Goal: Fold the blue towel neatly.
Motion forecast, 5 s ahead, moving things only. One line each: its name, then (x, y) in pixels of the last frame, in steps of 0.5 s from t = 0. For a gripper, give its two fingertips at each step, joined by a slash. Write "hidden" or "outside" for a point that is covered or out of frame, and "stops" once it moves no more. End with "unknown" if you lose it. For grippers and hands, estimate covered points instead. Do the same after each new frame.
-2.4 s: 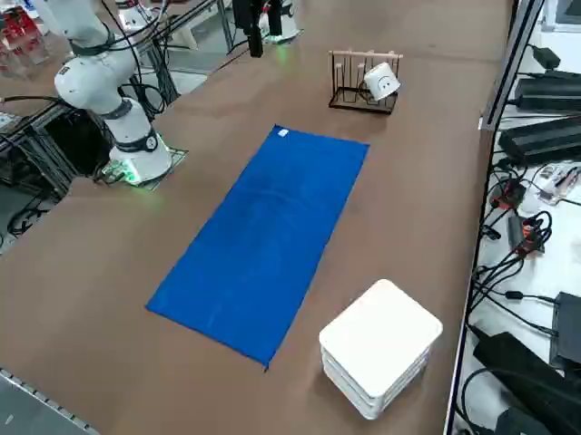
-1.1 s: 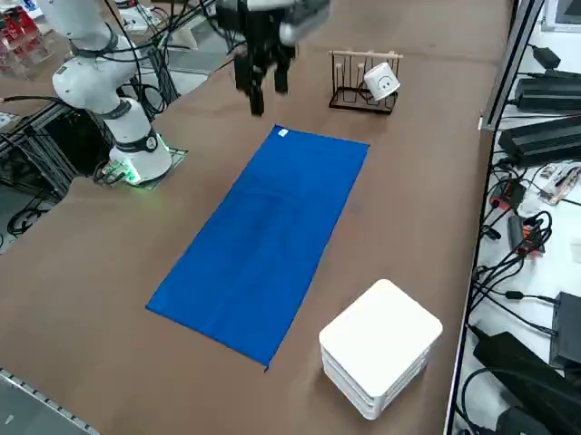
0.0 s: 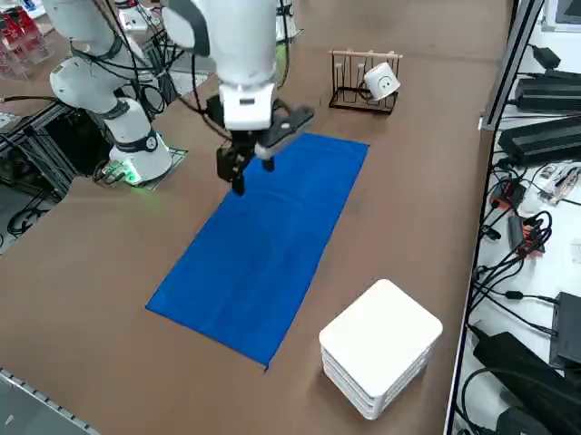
gripper: (239, 192)/(269, 169) (216, 215)/(250, 193) (196, 235)/(231, 215) (175, 254)/(210, 237) (150, 270)/(185, 256) (138, 289)/(170, 275) (139, 303)/(168, 289) (133, 307)/(162, 293) (132, 309)/(160, 296) (136, 309)/(164, 295) (145, 307)/(172, 293)

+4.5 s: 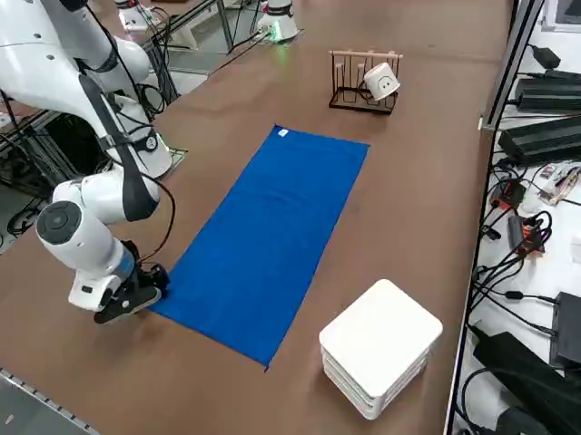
blue towel: (262, 241) (262, 241) (263, 241) (264, 240) (265, 239) (270, 235) (276, 230) (281, 220) (286, 208) (291, 198) (295, 191)
gripper: (136, 309)/(164, 295) (145, 307)/(172, 293) (151, 306)/(174, 293) (159, 302)/(167, 297) (163, 291)/(164, 290) (175, 278)/(175, 277) (194, 252)/(195, 251) (219, 217)/(220, 216) (242, 185)/(242, 184) (262, 155)/(262, 154) (275, 141)/(275, 141)

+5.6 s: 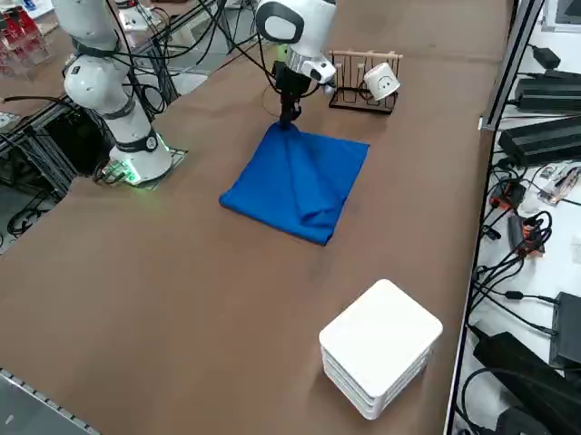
gripper: (283, 128)/(283, 127) (283, 123)/(283, 123) (283, 123)/(283, 123) (283, 120)/(283, 120) (282, 119)/(281, 119) (279, 120)/(279, 120) (279, 121)/(277, 116) (284, 115)/(279, 103) (304, 106)/(303, 91) (317, 122)/(325, 108) (319, 138)/(340, 131)

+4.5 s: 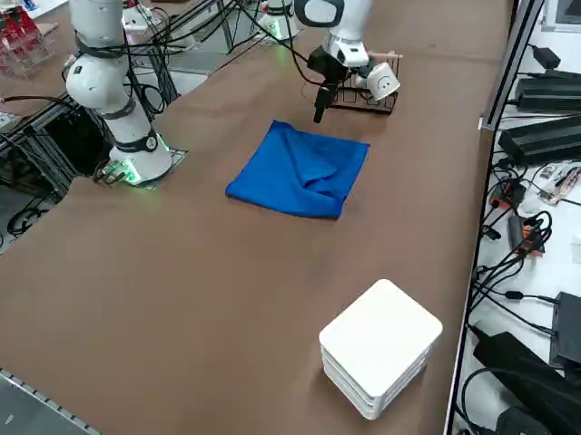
gripper: (317, 122)/(325, 108) (319, 138)/(340, 131) (320, 153)/(343, 150) (326, 164)/(348, 163) (326, 167)/(348, 166) (324, 170)/(344, 169) (325, 170)/(340, 170) (330, 170)/(336, 170) (331, 169)/(332, 169) (334, 160)/(335, 160) (341, 140)/(342, 140)

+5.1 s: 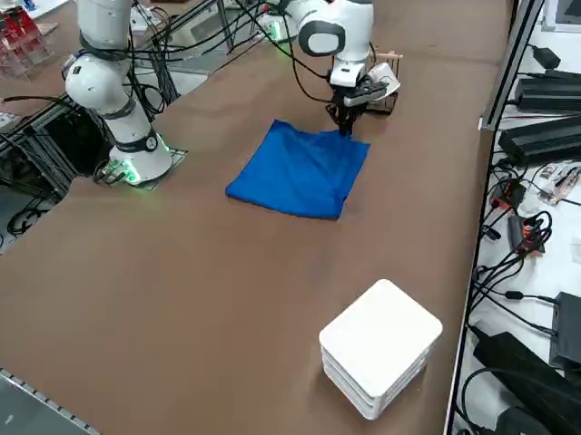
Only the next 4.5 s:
gripper: (345, 135)/(346, 135) (361, 121)/(362, 121) (363, 123)/(364, 122) (358, 127)/(367, 123) (359, 116)/(380, 105) (358, 87)/(375, 76) (341, 75)/(355, 60) (317, 74)/(332, 56) (282, 58)/(301, 40) (254, 49)/(275, 31)

